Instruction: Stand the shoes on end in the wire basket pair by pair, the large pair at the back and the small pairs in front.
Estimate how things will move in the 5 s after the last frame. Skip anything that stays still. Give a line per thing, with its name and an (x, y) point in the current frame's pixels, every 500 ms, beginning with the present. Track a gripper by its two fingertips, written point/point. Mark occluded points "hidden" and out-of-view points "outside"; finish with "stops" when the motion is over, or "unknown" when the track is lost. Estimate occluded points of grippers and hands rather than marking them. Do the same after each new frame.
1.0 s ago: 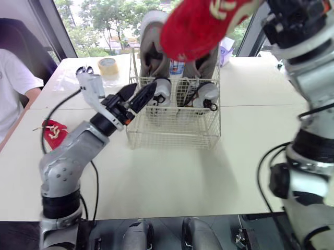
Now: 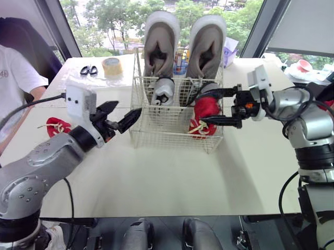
small red shoe: (66, 138) (66, 138) (66, 138) (66, 138) (65, 138) (66, 137) (67, 136) (65, 137) (56, 95) (105, 54) (150, 74)
left gripper: (118, 101)/(141, 108) (80, 94)/(102, 98) (16, 105)/(27, 105) (21, 132)/(33, 130) (38, 134)/(55, 135) (47, 128)/(60, 131) (55, 119)/(61, 124) (58, 124)/(67, 127) (50, 84)/(59, 88) (97, 32)/(104, 36) (137, 51)/(144, 59)
right gripper: (198, 96)/(200, 119) (212, 77)/(212, 105) (196, 100)/(211, 136) (199, 104)/(211, 138) (203, 99)/(211, 134) (203, 97)/(210, 130) (203, 96)/(208, 126) (207, 93)/(209, 122) (210, 86)/(211, 114) (219, 66)/(216, 89) (228, 85)/(225, 103)

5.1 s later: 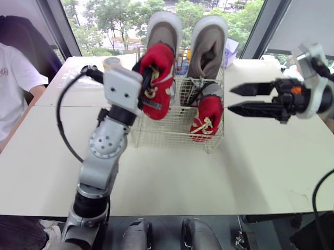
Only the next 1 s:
small red shoe: (158, 81) (159, 97) (160, 114)
left gripper: (144, 58)/(151, 68) (144, 78)/(155, 93) (143, 97)/(160, 118)
right gripper: (230, 91)/(227, 108) (230, 109)/(229, 126) (231, 127)/(231, 144)

